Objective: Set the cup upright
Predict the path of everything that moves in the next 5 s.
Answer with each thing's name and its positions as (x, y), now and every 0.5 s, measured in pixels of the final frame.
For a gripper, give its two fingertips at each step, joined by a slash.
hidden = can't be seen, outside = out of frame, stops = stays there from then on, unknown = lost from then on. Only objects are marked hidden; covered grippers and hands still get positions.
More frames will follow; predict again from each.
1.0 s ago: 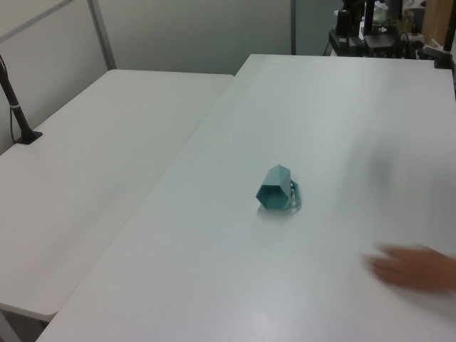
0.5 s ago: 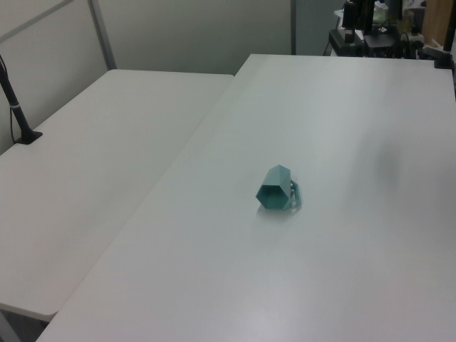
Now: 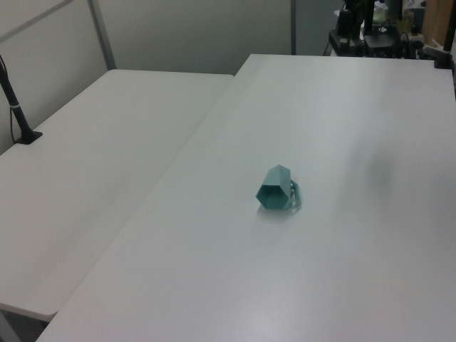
teal faceted cup: (277, 188) (277, 188) (277, 188) (277, 188) (277, 188) (277, 188) (277, 188) (276, 188) (277, 185) (280, 157) (304, 123)
robot gripper: (343, 51)/(360, 38) (297, 92)/(314, 73) (277, 142)/(295, 113) (279, 186)/(293, 147) (279, 207)/(292, 165) (277, 213)/(287, 171) (274, 206)/(282, 168) (275, 192)/(279, 184) (275, 188)/(279, 180) (278, 160)/(283, 152) (302, 118)/(308, 112)

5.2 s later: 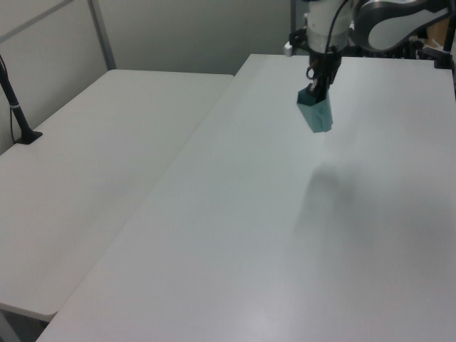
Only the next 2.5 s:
teal faceted cup: (316, 110) (341, 106) (336, 123) (334, 132) stops
robot gripper: (314, 101)/(321, 95) (342, 95)/(349, 90) (339, 112)/(345, 106) (334, 122)/(343, 115) (332, 114)/(346, 103) (331, 100)/(348, 87)

